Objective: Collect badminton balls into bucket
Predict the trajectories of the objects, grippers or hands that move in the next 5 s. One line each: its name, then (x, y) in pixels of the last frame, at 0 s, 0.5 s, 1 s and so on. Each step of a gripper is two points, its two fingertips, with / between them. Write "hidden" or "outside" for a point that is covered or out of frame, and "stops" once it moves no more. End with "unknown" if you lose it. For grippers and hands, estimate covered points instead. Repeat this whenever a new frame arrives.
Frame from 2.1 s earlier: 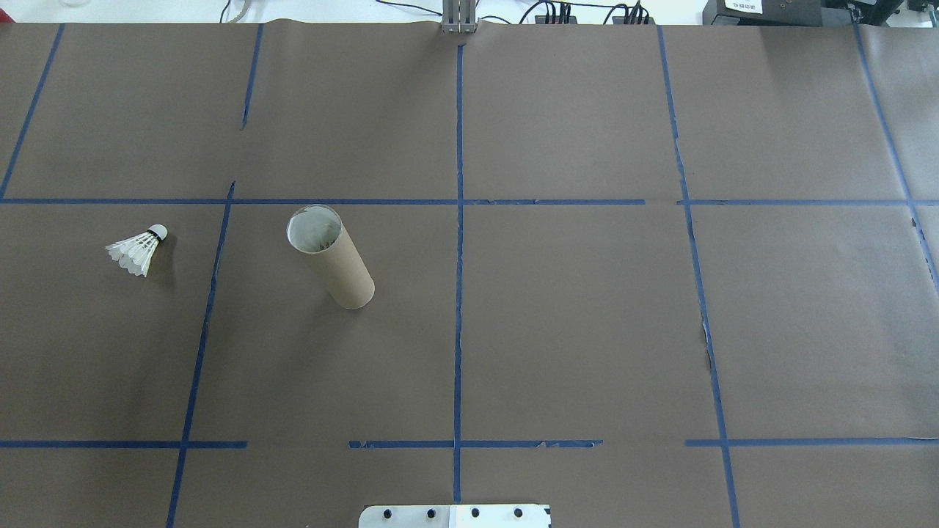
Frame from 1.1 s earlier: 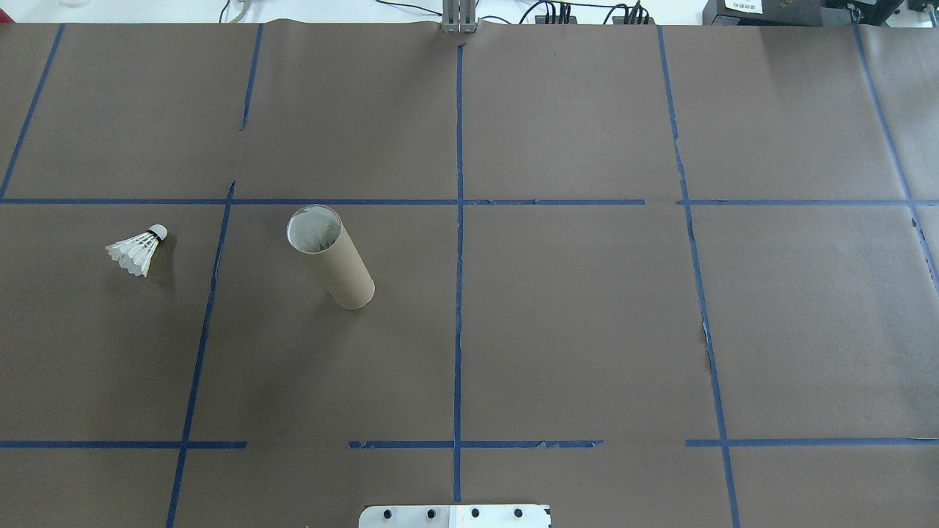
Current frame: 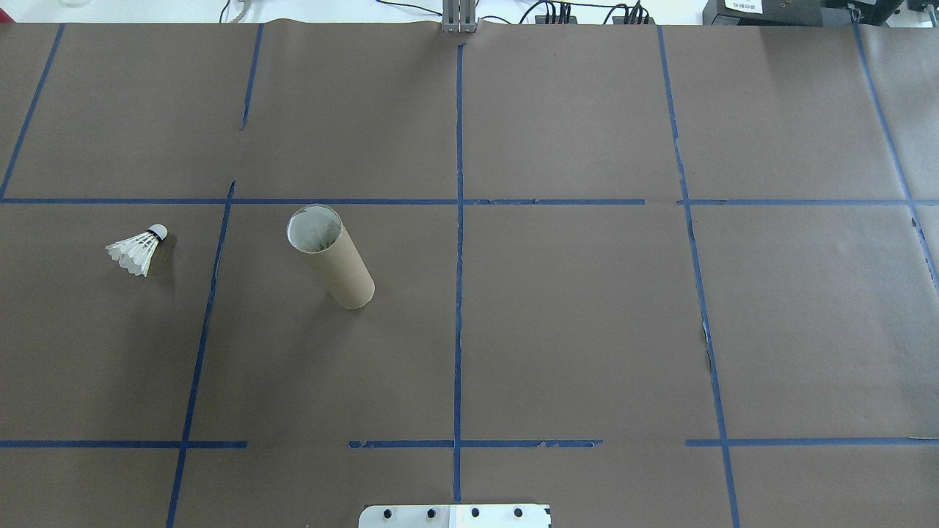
white feather shuttlecock: (138, 249) (138, 249) (138, 249) (138, 249) (138, 249) (138, 249) (139, 250) (137, 251) (125, 246) (106, 234) (89, 225)
black robot gripper: outside (44, 183)/(13, 220) (109, 208)/(79, 246) (143, 228)/(117, 270) (139, 234)/(113, 274) (150, 226)/(124, 261) (154, 233)/(132, 252) (146, 239)/(141, 243) (132, 234)/(129, 239) (113, 220)/(111, 225) (98, 211)/(96, 215)

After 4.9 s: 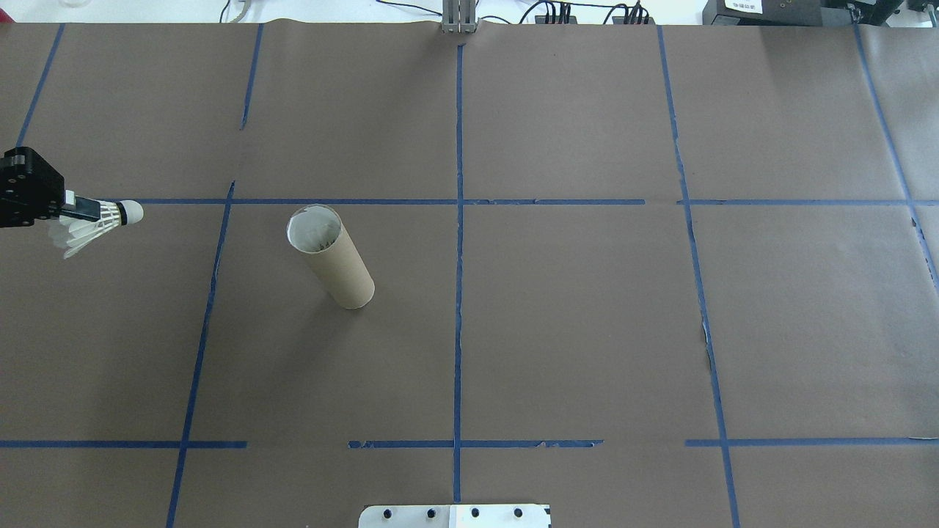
white feather shuttlecock: (91, 224) (75, 231) (120, 199) (169, 176) (240, 187) (270, 173) hidden hidden hidden hidden hidden
black robot gripper: (100, 210)/(98, 214) (84, 218)/(81, 223) (135, 188)/(132, 194) (192, 163)/(189, 171) (272, 179)/(266, 187) (306, 173)/(300, 180) (325, 172)/(319, 178) (321, 175)/(315, 181) (315, 184)/(309, 190) (314, 200)/(308, 206) (325, 217)/(318, 223)

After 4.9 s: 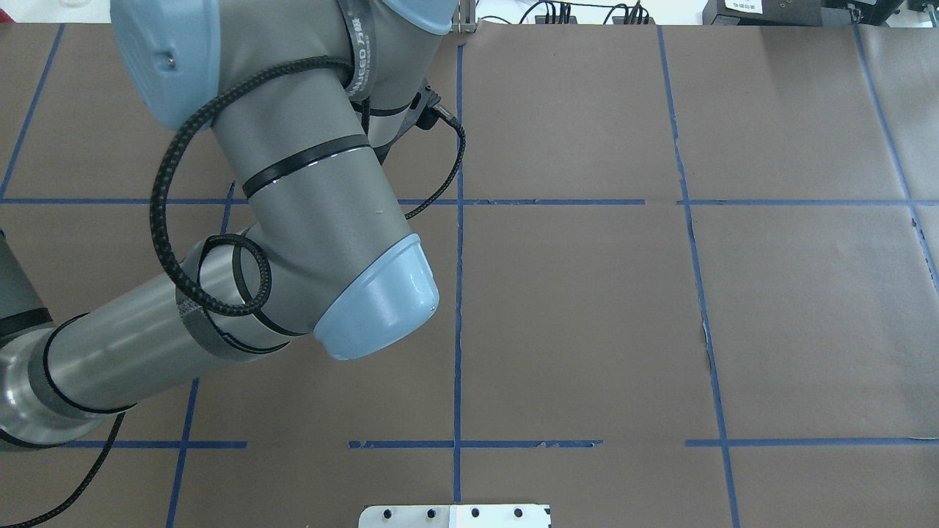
black robot gripper: (324, 217)/(318, 223) (329, 218)/(316, 227) (338, 221)/(320, 234) (306, 181)/(287, 196) (204, 127)/(188, 141) (84, 101)/(75, 111) outside outside outside outside outside

